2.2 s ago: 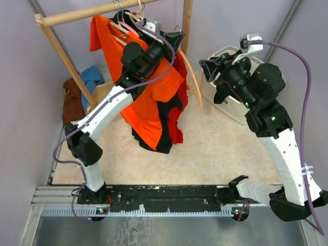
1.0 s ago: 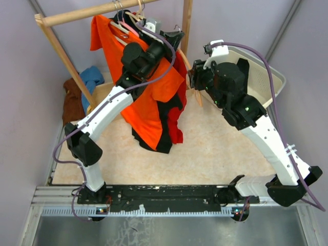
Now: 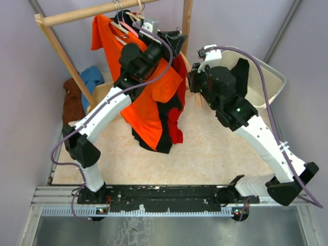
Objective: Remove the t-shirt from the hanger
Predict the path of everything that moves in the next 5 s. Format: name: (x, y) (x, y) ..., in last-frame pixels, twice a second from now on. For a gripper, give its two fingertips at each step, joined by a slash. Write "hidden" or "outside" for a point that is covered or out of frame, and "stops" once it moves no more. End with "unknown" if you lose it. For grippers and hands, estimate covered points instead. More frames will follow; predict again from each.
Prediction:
peach plastic hanger: (188, 71) (189, 52) (182, 36) (175, 26) (174, 29) (172, 29) (173, 29) (174, 30) (173, 29) stops
robot's left gripper: (178, 31)/(185, 35) (161, 32)/(174, 39) (138, 46)/(153, 54) (121, 56)/(137, 62) (113, 56)/(131, 59) (106, 53)/(128, 55) (106, 53)/(129, 55) (93, 55)/(117, 52) (102, 65)/(122, 63) (110, 55)/(129, 58) (109, 54)/(127, 59)
robot's right gripper: (189, 73)/(191, 72) (194, 58)/(196, 57) (186, 42)/(188, 41) (180, 32)/(182, 31) (177, 41)/(183, 39) (185, 38)/(198, 35) (194, 43)/(208, 41) (199, 50)/(213, 47) (194, 54)/(204, 51) (162, 50)/(171, 45) (163, 49)/(171, 45)

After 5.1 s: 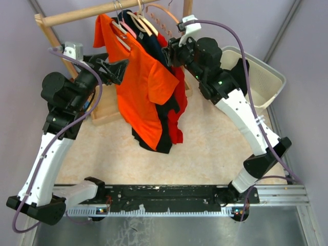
red t-shirt: (172, 89) (172, 89) (171, 89) (171, 86) (171, 84) (172, 81) (176, 79) (184, 81) (192, 84) (195, 87) (196, 88)
cream plastic hanger: (150, 32) (150, 32) (150, 31) (150, 30) (152, 30) (156, 29) (164, 29) (177, 37) (188, 43) (191, 46) (193, 48)
robot's left gripper: (108, 54)/(127, 59) (109, 55)/(128, 60) (109, 55)/(128, 60) (109, 55)/(128, 60) (115, 55)/(132, 60) (120, 51)/(136, 57) (123, 35)/(139, 41) (139, 21)/(155, 26) (159, 23)/(177, 29) (160, 25)/(179, 30) (163, 25)/(180, 30)
robot's right gripper: (162, 49)/(171, 45) (163, 45)/(169, 42) (161, 43)/(166, 41) (160, 41)/(162, 40) (162, 41)/(164, 41) (165, 37)/(167, 36) (173, 37)/(175, 36) (188, 49)/(190, 48) (199, 58)/(202, 56) (203, 62)/(206, 61) (209, 66)/(211, 65)

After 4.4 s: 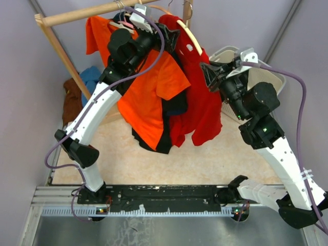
red t-shirt: (195, 87) (196, 87) (197, 88) (195, 87) (194, 87) (194, 89) (193, 91) (193, 93) (193, 94) (191, 96) (190, 95)
cream plastic hanger: (191, 46) (193, 48) (195, 50) (194, 51) (192, 52) (190, 53) (189, 55) (189, 57) (189, 58) (187, 58) (184, 54)
robot's left gripper: (160, 25)/(179, 30) (162, 25)/(179, 30) (182, 30)/(182, 30) (191, 43)/(191, 43) (184, 41)/(195, 54) (180, 23)/(195, 40) (184, 19)/(196, 32) (190, 20)/(199, 29) (195, 25)/(196, 25) (194, 23)/(194, 23) (189, 18)/(189, 18)
robot's right gripper: (203, 61)/(206, 60) (208, 66)/(211, 65) (209, 67)/(212, 65) (207, 65)/(210, 64) (203, 63)/(206, 62) (201, 65)/(204, 64) (200, 68)/(202, 67) (201, 70)/(203, 69) (201, 71)/(203, 70) (199, 76)/(212, 70) (203, 96)/(216, 91)

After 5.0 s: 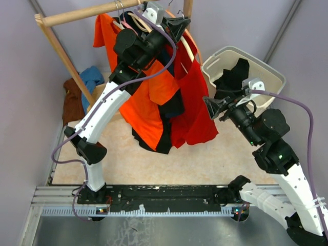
peach plastic hanger: (175, 28) (176, 29) (176, 29) (177, 30) (178, 30) (182, 31) (180, 35) (177, 34) (180, 34) (182, 31) (180, 28)
red t-shirt: (190, 95) (188, 93) (186, 93) (184, 93) (183, 91) (182, 89) (179, 90) (177, 90) (178, 88) (175, 85) (171, 82)
cream plastic hanger: (184, 54) (183, 52) (183, 55) (181, 57) (174, 58) (163, 63) (157, 70) (153, 75) (156, 68) (151, 63) (142, 63)
robot's left gripper: (189, 19)/(189, 19) (187, 16)/(187, 16) (181, 16)/(181, 16) (173, 10)/(173, 10) (170, 9)/(170, 9) (173, 10)/(173, 10) (167, 20)/(167, 20) (159, 29)/(159, 29) (163, 17)/(163, 17) (159, 5)/(159, 5) (153, 8)/(153, 8)
robot's right gripper: (204, 95)/(216, 90) (204, 106)/(208, 105) (204, 114)/(204, 114) (199, 118)/(199, 118) (202, 123)/(202, 123) (203, 124)/(203, 124) (195, 103)/(203, 101) (186, 78)/(195, 73) (182, 77)/(195, 71) (185, 71)/(199, 66) (186, 69)/(200, 64)

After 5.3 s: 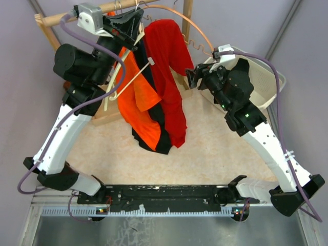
red t-shirt: (170, 78) (174, 95) (175, 98) (176, 99) (185, 103) (199, 101) (236, 81) (239, 62) (239, 63) (235, 80) (230, 89)
cream plastic hanger: (133, 65) (141, 80) (144, 84) (144, 85) (141, 88) (140, 86) (141, 85) (145, 86) (146, 86) stops
robot's left gripper: (142, 9)/(142, 9) (159, 38)/(159, 38) (162, 39)/(162, 39) (164, 43)/(164, 43) (155, 51)/(155, 51) (145, 42)/(145, 42) (151, 43)/(151, 43) (157, 44)/(157, 44) (158, 45)/(158, 45) (159, 45)/(159, 45) (158, 48)/(158, 48)
robot's right gripper: (187, 68)/(201, 64) (178, 73)/(190, 66) (170, 77)/(179, 71) (172, 71)/(172, 71) (195, 68)/(196, 68) (221, 66)/(221, 66) (262, 10)/(262, 10) outside outside (255, 44)/(255, 44) (234, 71)/(244, 74)

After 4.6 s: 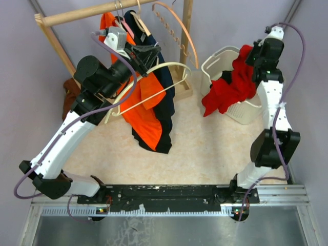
red t-shirt: (233, 86) (229, 91) (228, 92) (228, 92) (228, 92) (228, 91) (228, 91) (230, 79) (239, 76) (239, 84) (239, 85)
robot's left gripper: (160, 47)/(160, 47) (158, 48)/(158, 48) (156, 47)/(156, 47) (153, 49)/(153, 49) (150, 49)/(150, 49) (150, 49)/(150, 49) (150, 49)/(150, 49) (150, 49)/(150, 49) (151, 48)/(151, 48) (153, 46)/(153, 46) (156, 47)/(156, 47)
robot's right gripper: (249, 54)/(249, 54) (233, 77)/(243, 80) (227, 73)/(239, 75) (216, 86)/(229, 86) (218, 91)/(228, 91) (221, 93)/(226, 92) (226, 92)/(226, 92) (238, 63)/(238, 63) (252, 56)/(255, 57) (248, 58)/(256, 60) (218, 58)/(227, 58)

